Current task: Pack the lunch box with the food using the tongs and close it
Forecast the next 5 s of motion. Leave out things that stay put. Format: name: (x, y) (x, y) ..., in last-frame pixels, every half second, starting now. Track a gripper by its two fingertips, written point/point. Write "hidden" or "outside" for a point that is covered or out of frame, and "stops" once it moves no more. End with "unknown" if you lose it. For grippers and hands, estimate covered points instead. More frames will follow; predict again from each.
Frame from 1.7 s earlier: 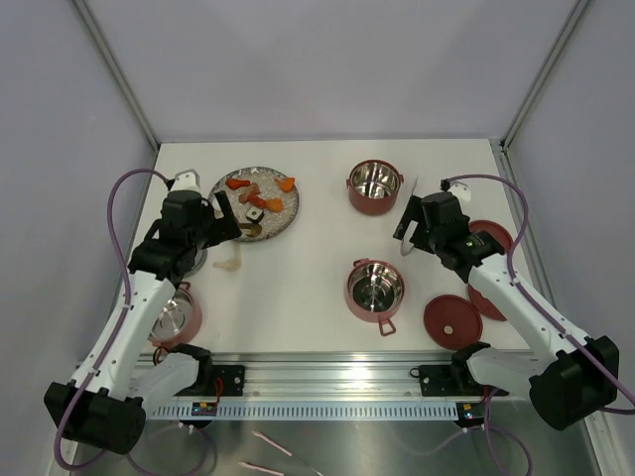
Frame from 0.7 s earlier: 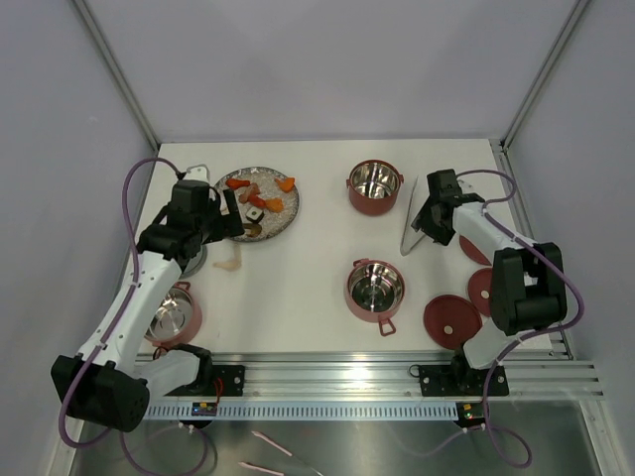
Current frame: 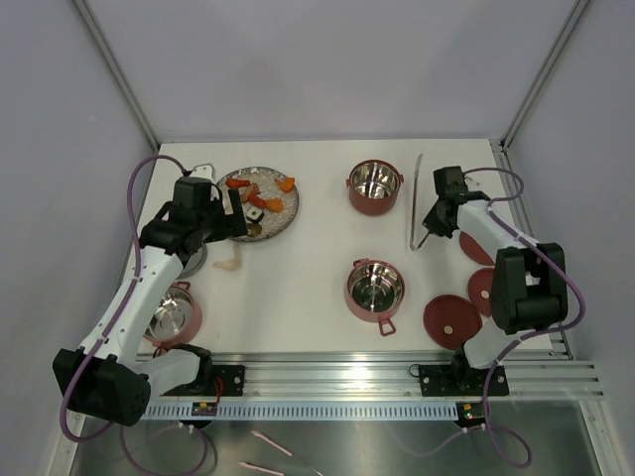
metal tongs: (429, 206) (367, 211) (321, 226) (307, 257) (300, 281) (297, 290) (297, 290) (297, 290) (297, 289) (294, 288) (292, 286)
robot's left gripper: (209, 230)/(244, 224) (198, 218)/(234, 209) (182, 217)/(217, 201) (191, 220)/(226, 206) (191, 227)/(227, 213) (190, 228)/(225, 214) (227, 256)/(263, 248) (280, 287)/(315, 289) (303, 284)/(316, 285) (313, 297)/(313, 297) (302, 279)/(322, 290)
robot's right gripper: (433, 230)/(433, 230) (389, 213)/(389, 213) (338, 251)/(338, 251) (326, 276)/(326, 276) (324, 295)/(327, 295) (309, 284)/(330, 278) (352, 221)/(381, 224) (380, 219)/(408, 226) (386, 227)/(415, 234) stops

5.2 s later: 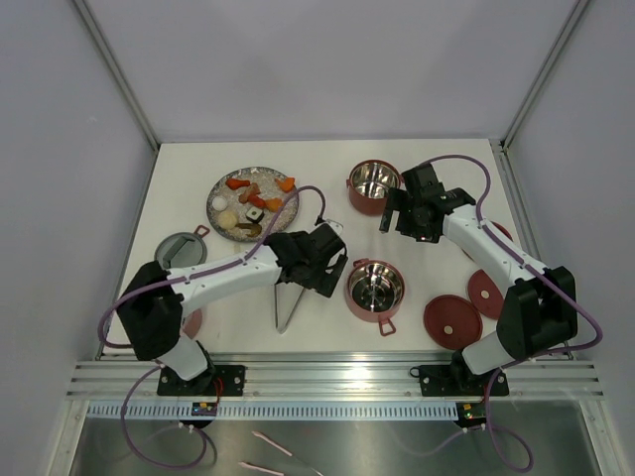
metal tongs: (291, 285) (291, 285) (290, 282) (287, 259) (284, 236) (275, 220) (276, 214) (277, 213) (278, 213) stops
robot's left gripper: (294, 272)/(326, 287) (266, 301)/(300, 305) (276, 305)/(301, 305) (290, 298)/(296, 298) (284, 258)/(291, 259) (270, 240)/(280, 242) (269, 238)/(280, 237) (271, 237)/(284, 235) (271, 234)/(286, 232) (272, 233)/(288, 230) (276, 229)/(291, 226)

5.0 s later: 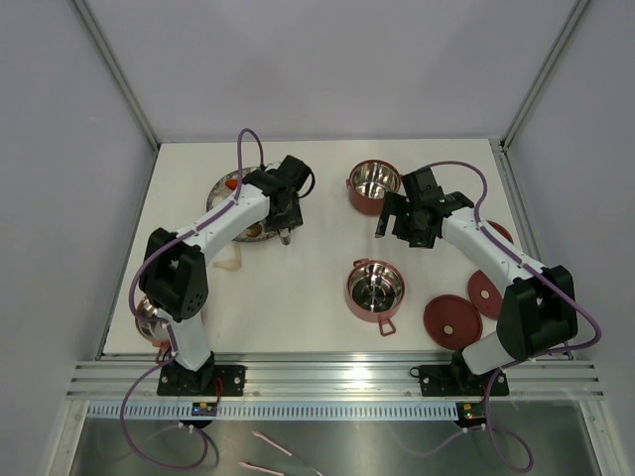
metal tongs: (282, 210) (283, 209) (277, 211) (272, 214) (269, 215) (269, 215) (268, 216) (276, 207) (289, 199) (305, 195) (308, 197)
dark red steel-lined pot: (375, 186) (375, 186) (375, 186) (375, 186) (375, 186) (375, 186) (354, 189) (347, 189) (343, 191) (335, 193) (335, 193)
orange food piece: hidden hidden hidden hidden hidden hidden (281, 201) (292, 189) (307, 180) (321, 179) (326, 181)
robot's left gripper: (276, 229)/(291, 226) (277, 227)/(293, 223) (274, 226)/(286, 223) (268, 225)/(280, 222) (266, 229)/(277, 227) (267, 230)/(277, 228) (267, 231)/(278, 229) (270, 227)/(280, 227) (282, 198)/(292, 199) (293, 205)/(303, 206) (299, 209)/(309, 209)
robot's right gripper: (379, 235)/(409, 243) (377, 236)/(408, 244) (376, 237)/(407, 246) (375, 237)/(405, 246) (415, 189)/(438, 206) (430, 186)/(430, 186) (381, 188)/(381, 188) (378, 199)/(378, 199) (368, 181)/(368, 181) (380, 202)/(380, 202) (392, 207)/(392, 207)

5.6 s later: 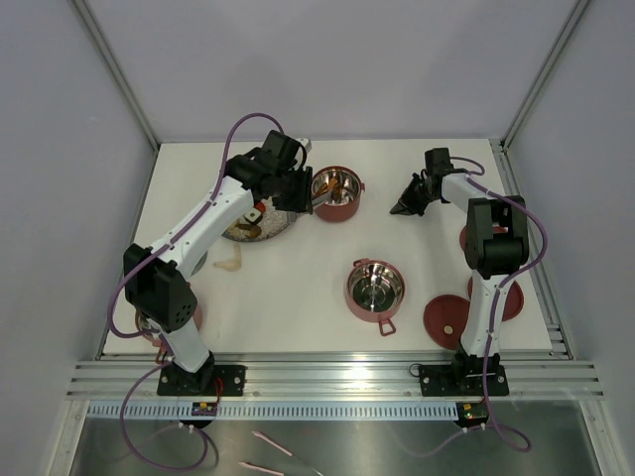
metal tongs: (313, 199) (310, 198) (298, 197) (244, 200) (234, 198) (256, 187) (272, 182) (273, 185) (270, 189) (267, 191) (260, 185)
orange food piece: (332, 184) (339, 191) (344, 196) stops
robot's left gripper: (301, 210)/(311, 211) (303, 210)/(311, 211) (293, 201)/(301, 202) (230, 213)/(237, 212) (227, 212)/(234, 210) (258, 195)/(268, 194) (264, 189)/(276, 190) (262, 192)/(274, 193) (259, 197)/(271, 198) (260, 200)/(269, 201) (254, 190)/(262, 191)

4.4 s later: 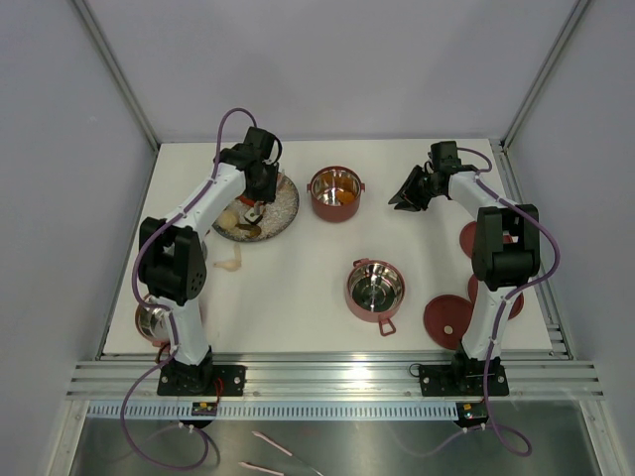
metal tongs: (268, 192) (260, 185) (258, 190) (258, 197) (261, 198) (262, 195) (262, 194) (259, 194) (257, 196) (287, 186) (316, 188)
orange food piece: (277, 181) (276, 184) (274, 183) (273, 183) (273, 182) (272, 181) (270, 180) (268, 185) (266, 188) (299, 175) (330, 179)
robot's left gripper: (260, 200)/(269, 201) (254, 191)/(262, 191) (251, 198)/(261, 199) (244, 210)/(259, 211) (249, 216)/(264, 216) (251, 209)/(266, 209) (251, 209)/(263, 209) (248, 208)/(259, 208) (245, 203)/(257, 203) (272, 201)/(283, 203) (303, 197)/(314, 199)

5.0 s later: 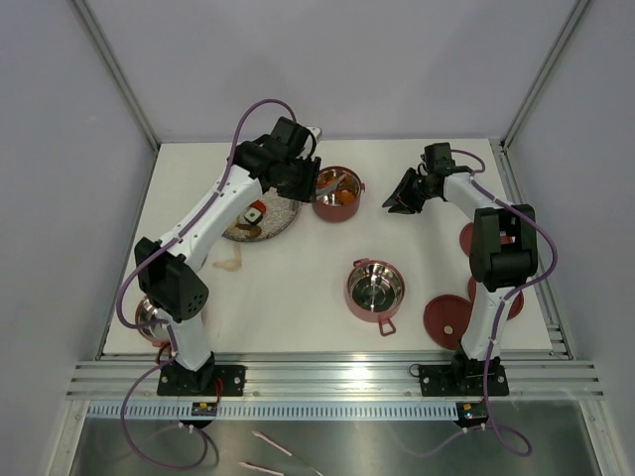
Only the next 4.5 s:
metal tongs: (317, 189) (317, 191) (317, 192) (297, 195) (276, 198) (255, 200) (241, 206) (231, 212) (228, 207) (226, 205)
pink steel-lined pot with latches: (375, 291) (375, 291) (375, 291) (375, 291) (375, 291) (375, 291) (375, 291) (375, 291) (375, 291) (352, 281)
orange food piece: (330, 181) (330, 184) (330, 186) (329, 191) (328, 195) stops
robot's left gripper: (303, 197)/(314, 200) (303, 199)/(313, 201) (302, 200)/(314, 202) (305, 200)/(311, 202) (299, 196)/(305, 197) (250, 208)/(256, 207) (237, 225)/(243, 224) (230, 231)/(236, 230) (226, 224)/(232, 224) (226, 221)/(232, 220)
robot's right gripper: (384, 206)/(389, 210) (384, 207)/(389, 211) (384, 207)/(389, 211) (384, 207)/(389, 211) (385, 207)/(389, 211) (394, 202)/(400, 206) (401, 204)/(407, 208) (400, 213)/(408, 217) (420, 277)/(428, 282) (388, 301)/(397, 305)

